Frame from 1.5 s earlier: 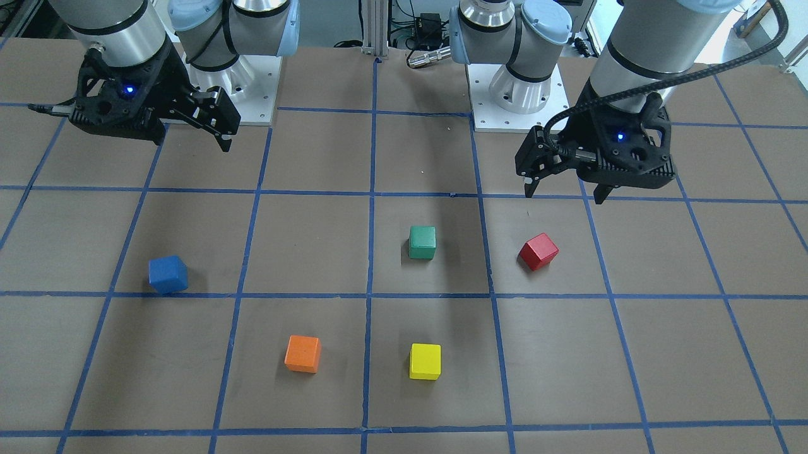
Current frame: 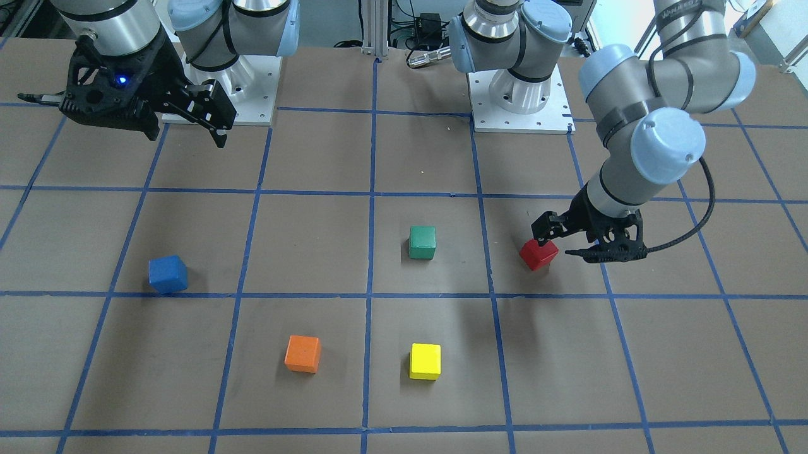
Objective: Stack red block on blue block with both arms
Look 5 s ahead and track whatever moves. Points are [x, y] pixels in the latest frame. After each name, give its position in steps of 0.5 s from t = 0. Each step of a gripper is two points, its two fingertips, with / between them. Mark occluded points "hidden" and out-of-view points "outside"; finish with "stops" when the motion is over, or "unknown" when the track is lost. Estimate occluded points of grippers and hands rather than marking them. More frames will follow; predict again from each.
red block: [539, 251] [539, 253] [538, 254] [538, 256] [461, 269] [398, 281] [373, 293] stops
robot's left gripper: [586, 238]/[541, 242] [570, 252]/[529, 258] [554, 246]/[524, 253] [547, 250]/[524, 255] [477, 261]/[448, 257] [408, 276]/[381, 270] [387, 287]/[360, 282] [400, 288]/[353, 280] [531, 255]/[476, 244] [594, 188]/[532, 179] [594, 183]/[533, 178]
robot's right gripper: [222, 144]/[159, 137] [220, 148]/[157, 141] [220, 151]/[157, 145] [219, 152]/[155, 147] [219, 152]/[156, 147] [220, 153]/[157, 148] [216, 155]/[152, 149] [214, 154]/[149, 148] [214, 154]/[150, 148] [217, 157]/[154, 151] [222, 165]/[161, 159]

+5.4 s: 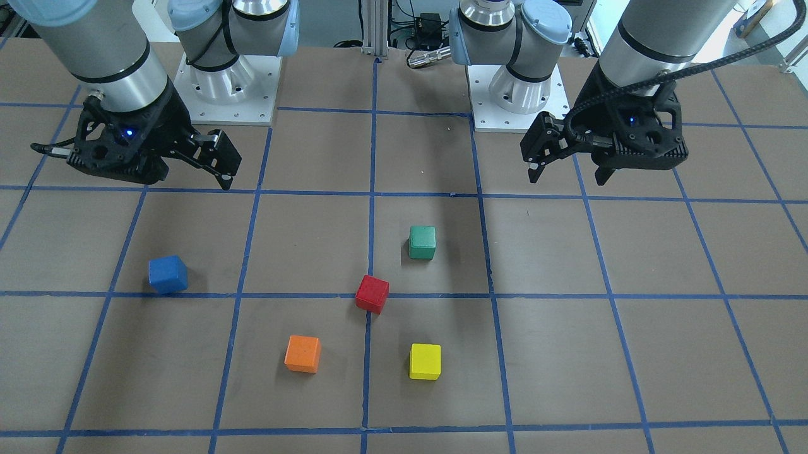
red block: [371, 294] [371, 294] [371, 294] [371, 294] [371, 294] [371, 294] [371, 294] [372, 295] [359, 292] [311, 283] [257, 275]
robot's left gripper: [595, 181]/[534, 178] [595, 179]/[534, 179] [588, 178]/[527, 178] [584, 176]/[523, 175] [590, 172]/[528, 172] [593, 170]/[531, 171] [593, 172]/[531, 173] [595, 172]/[533, 173] [602, 172]/[539, 174] [613, 169]/[548, 172] [613, 169]/[549, 173]
robot's right gripper: [227, 185]/[168, 176] [251, 213]/[196, 197] [303, 260]/[251, 244] [352, 279]/[304, 265] [376, 292]/[330, 279] [386, 296]/[342, 283] [389, 297]/[347, 285] [391, 296]/[350, 285] [389, 292]/[364, 285] [361, 284]/[333, 279] [265, 267]/[234, 263]

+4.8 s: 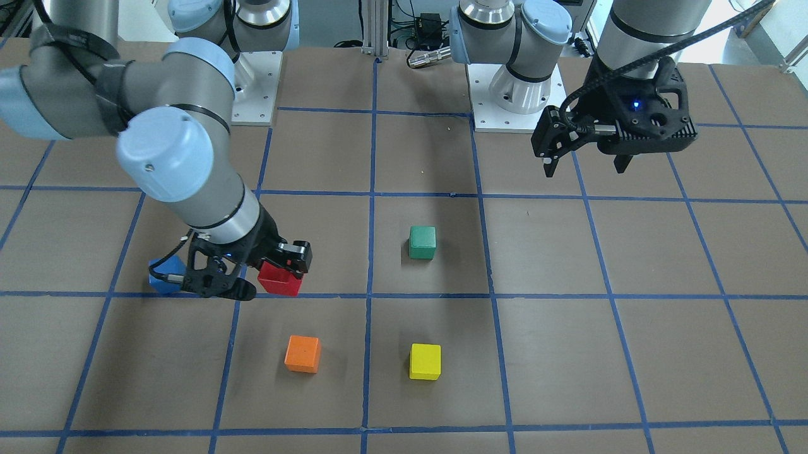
red block: [280, 277] [217, 269] [153, 261] [143, 262] [146, 266] [149, 269] [150, 270] [151, 269] [153, 268] stops
robot's left gripper: [615, 169]/[550, 173] [608, 170]/[544, 173] [601, 170]/[539, 173] [598, 174]/[536, 177] stops
robot's right gripper: [300, 274]/[271, 269] [199, 257]/[167, 255] [161, 252]/[129, 253] [162, 263]/[130, 266] [166, 262]/[136, 265] [168, 264]/[138, 266] [168, 265]/[138, 267] [168, 264]/[138, 267] [170, 262]/[141, 265] [174, 261]/[143, 264] [175, 259]/[124, 263]

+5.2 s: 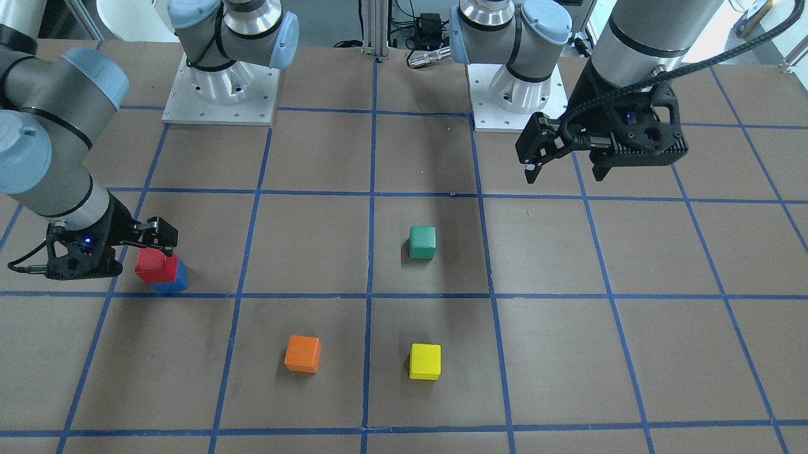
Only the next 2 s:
robot's right gripper: [170, 254]/[117, 257] [166, 236]/[110, 239] [182, 209]/[122, 208] [224, 201]/[164, 194] [220, 188]/[159, 180]

